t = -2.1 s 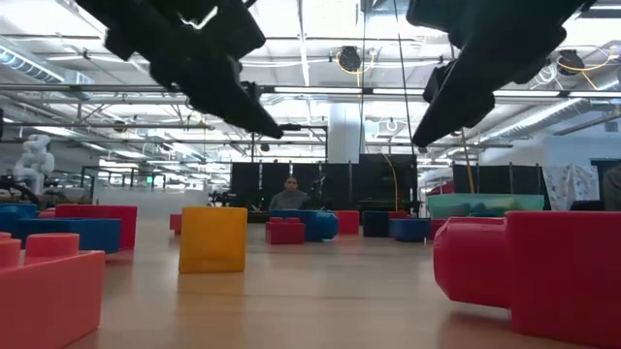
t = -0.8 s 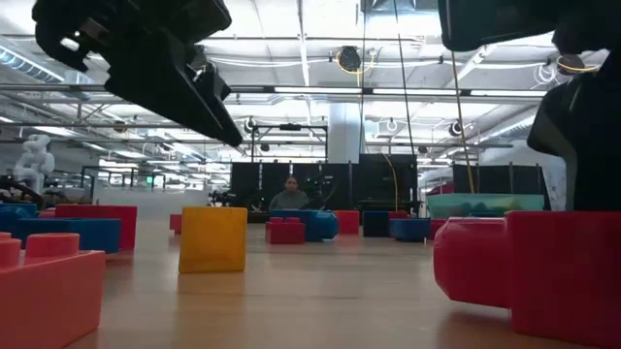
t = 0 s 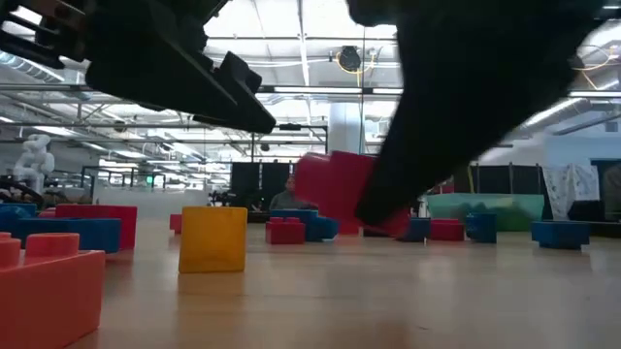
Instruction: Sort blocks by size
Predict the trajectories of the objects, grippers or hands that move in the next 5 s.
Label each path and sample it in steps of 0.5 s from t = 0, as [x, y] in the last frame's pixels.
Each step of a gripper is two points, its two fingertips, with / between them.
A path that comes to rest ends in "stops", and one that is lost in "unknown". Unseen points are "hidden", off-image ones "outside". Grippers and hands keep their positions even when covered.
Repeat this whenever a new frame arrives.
red block with round stud: [351, 192] [326, 172] [300, 151] [275, 131] [225, 134] [189, 150] [172, 186] [170, 207] [169, 215] stops
robot's left gripper: [271, 128]/[233, 113] [284, 150]/[220, 127] [293, 139]/[261, 122] [289, 142]/[276, 135] [237, 133]/[237, 131] [183, 156]/[190, 156] [169, 188]/[179, 188] [171, 185]/[182, 184] [170, 163]/[176, 156] [191, 150]/[191, 142] [199, 161]/[199, 154]
robot's right gripper: [370, 210]/[377, 210] [287, 159]/[300, 161] [260, 143]/[275, 146] [270, 149]/[296, 152] [360, 175]/[388, 170] [349, 171]/[377, 167] [340, 168]/[369, 165] [348, 170]/[374, 163] [374, 144]/[392, 130] [365, 139]/[381, 125] [336, 175]/[334, 169]

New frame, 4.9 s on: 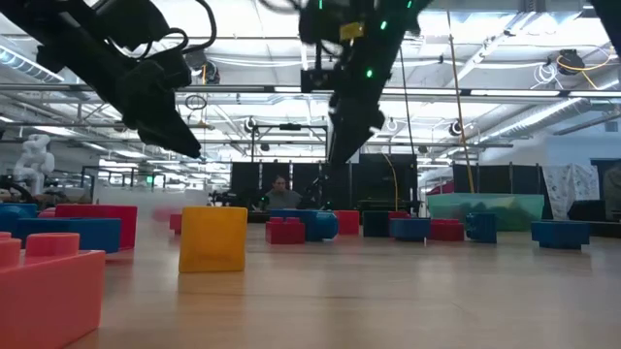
small blue block: hidden hidden hidden hidden hidden [283, 173] [272, 165] [265, 158] [259, 155] [235, 165] [192, 182]
small blue block: hidden hidden hidden hidden hidden [303, 180] [288, 172] [275, 177] [263, 214] [258, 220] [258, 220]
robot's left gripper: [199, 158]/[199, 151] [220, 157]/[218, 154] [236, 170]/[236, 169] [242, 180]/[244, 180] [258, 169]/[260, 169] [263, 163]/[264, 160] [267, 158]/[266, 155] [268, 165]/[268, 164] [272, 163]/[272, 162] [233, 171]/[239, 170] [187, 179]/[197, 180]
robot's right gripper: [334, 170]/[333, 163] [336, 198]/[330, 192] [329, 211]/[323, 206] [336, 221]/[331, 219] [333, 218]/[330, 216] [298, 175]/[297, 174] [278, 161]/[278, 161] [272, 157]/[273, 157] [272, 157]/[275, 158] [300, 183]/[307, 183] [295, 193]/[302, 192]

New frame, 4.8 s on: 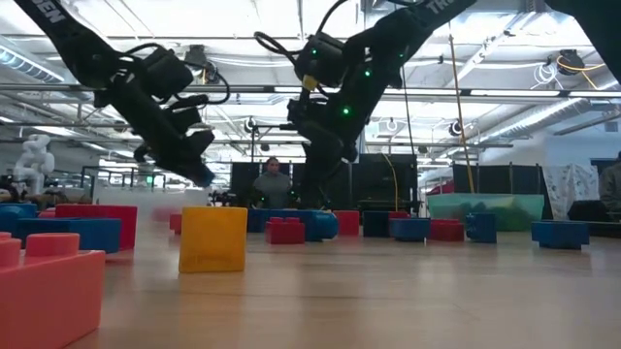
small blue block: [201, 175] [178, 191] [173, 210] [173, 214] [173, 214] hidden hidden hidden hidden hidden hidden
light red block: [181, 223] [181, 223] [181, 223] [181, 223] [181, 223] [175, 223] [173, 223] [171, 222] stops
robot's left gripper: [196, 179]/[205, 179] [171, 182]/[186, 183] [176, 185]/[191, 186] [185, 185]/[198, 185] [184, 186]/[197, 186] [185, 186]/[198, 186] [191, 187]/[202, 186] [193, 186]/[204, 184] [202, 156]/[210, 153] [199, 151]/[196, 145] [200, 143]/[190, 135]
robot's right gripper: [300, 194]/[307, 193] [257, 164]/[267, 167] [233, 186]/[246, 189] [206, 209]/[227, 212] [219, 220]/[239, 221] [213, 200]/[232, 200] [200, 202]/[214, 201] [195, 184]/[206, 186] [196, 211]/[207, 210] [202, 220]/[208, 219] [211, 167]/[216, 168]

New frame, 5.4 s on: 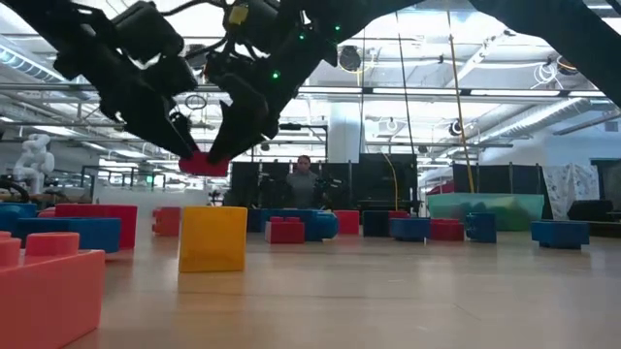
red block: [204, 164] [196, 154] [198, 158] [186, 161] [166, 187] [158, 206] [157, 210] [156, 214] stops
small blue block: hidden hidden hidden hidden hidden hidden hidden hidden [203, 199] [216, 166] [212, 165]
robot's left gripper: [204, 165]/[190, 160] [212, 166]/[198, 163] [208, 167]/[204, 165] [188, 166]/[195, 167] [161, 169]/[174, 170] [156, 169]/[177, 171] [165, 169]/[185, 169] [165, 170]/[184, 170] [193, 167]/[201, 164] [210, 160]/[204, 155] [215, 158]/[199, 160]
robot's right gripper: [212, 158]/[217, 160] [203, 151]/[209, 152] [206, 153]/[215, 154] [226, 147]/[246, 148] [186, 175]/[210, 179] [186, 187]/[210, 192] [184, 205]/[210, 210] [191, 224]/[209, 225] [205, 200]/[214, 198] [232, 174]/[239, 172] [218, 170]/[224, 168]

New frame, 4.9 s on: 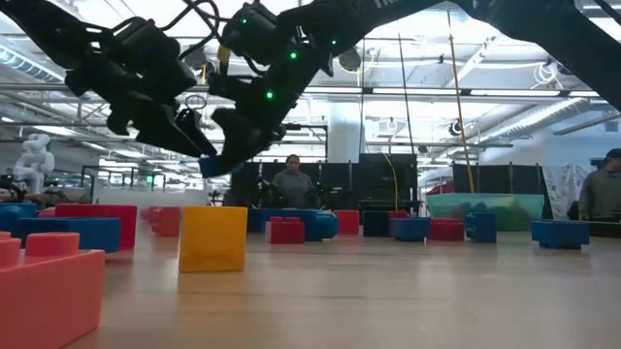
small blue block: [213, 166] [204, 162] [199, 159] [192, 158] [176, 162] [159, 177] hidden hidden hidden hidden hidden
blue block with round stud: [293, 224] [293, 224] [293, 224] [293, 224] [293, 224] [293, 224] [293, 224] [293, 224] [293, 224] [290, 218] [266, 186]
robot's left gripper: [215, 157]/[199, 157] [214, 159]/[199, 162] [210, 162]/[198, 165] [213, 158]/[209, 159] [192, 154]/[198, 158] [151, 168]/[164, 171] [159, 171]/[177, 174] [181, 151]/[195, 150] [185, 150]/[196, 149] [186, 150]/[197, 148] [203, 142]/[207, 137]
robot's right gripper: [222, 171]/[228, 169] [211, 167]/[217, 166] [207, 163]/[213, 162] [207, 161]/[219, 161] [229, 168]/[250, 170] [224, 165]/[245, 168] [202, 152]/[222, 158] [216, 171]/[235, 171] [282, 208]/[291, 202] [282, 231]/[289, 225] [254, 208]/[260, 207]

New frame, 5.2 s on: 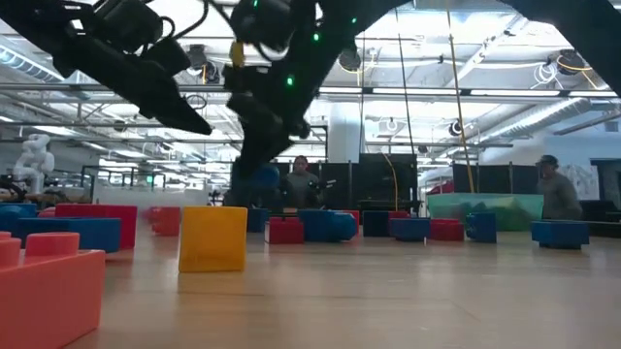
blue block with round stud: [256, 174] [227, 124] [210, 109] [207, 100] [204, 91] [204, 84] hidden hidden hidden hidden hidden
robot's left gripper: [211, 135]/[207, 129] [217, 128]/[205, 124] [219, 121]/[204, 116] [222, 116]/[211, 112] [220, 116]/[213, 113] [227, 109]/[225, 107] [184, 150]/[192, 150] [159, 171]/[170, 170] [161, 178]/[179, 176] [195, 166]/[206, 159] [224, 136]/[219, 125]
robot's right gripper: [243, 174]/[249, 173] [214, 120]/[221, 120] [194, 99]/[202, 102] [186, 85]/[195, 89] [184, 81]/[200, 89] [235, 80]/[250, 85] [253, 96]/[268, 99] [250, 93]/[266, 97] [258, 99]/[273, 102] [316, 171]/[327, 171] [319, 197]/[332, 199]

